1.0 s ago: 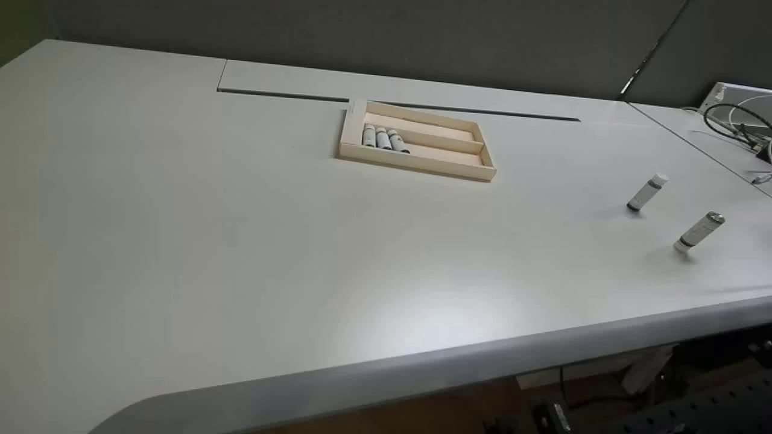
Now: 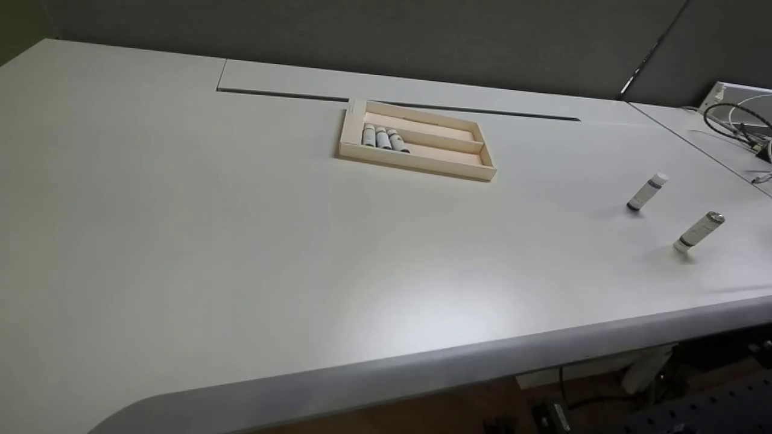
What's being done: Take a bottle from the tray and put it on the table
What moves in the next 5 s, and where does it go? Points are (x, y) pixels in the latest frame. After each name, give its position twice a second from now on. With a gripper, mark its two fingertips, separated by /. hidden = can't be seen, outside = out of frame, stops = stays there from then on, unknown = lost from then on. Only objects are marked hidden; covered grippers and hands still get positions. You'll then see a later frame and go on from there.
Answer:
black robot gripper: outside outside outside outside outside (420, 99)/(461, 99) (416, 104)/(457, 104) (412, 115)/(452, 115) (405, 133)/(444, 132) (402, 143)/(435, 142) (404, 145)/(427, 146)

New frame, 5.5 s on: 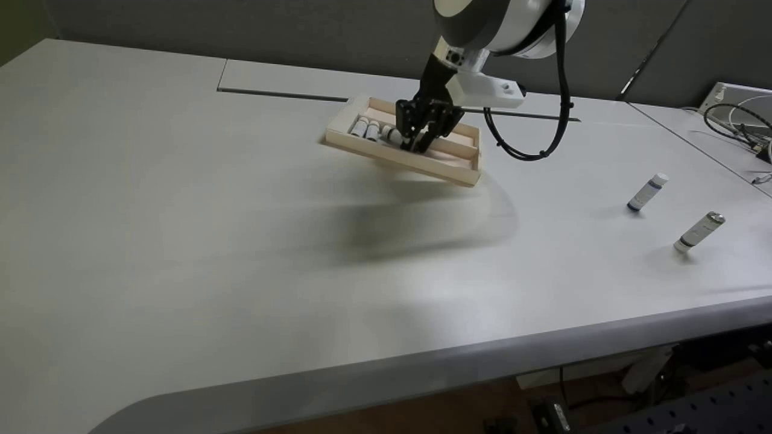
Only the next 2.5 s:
small white bottle: (398, 137) (402, 135) (409, 113) (450, 74) (535, 110) (565, 145)
black robot gripper: (407, 148)/(419, 151) (406, 145)/(417, 148) (411, 126)/(424, 126) (453, 88)/(467, 88) (533, 120)/(548, 121) (561, 154)/(576, 155)

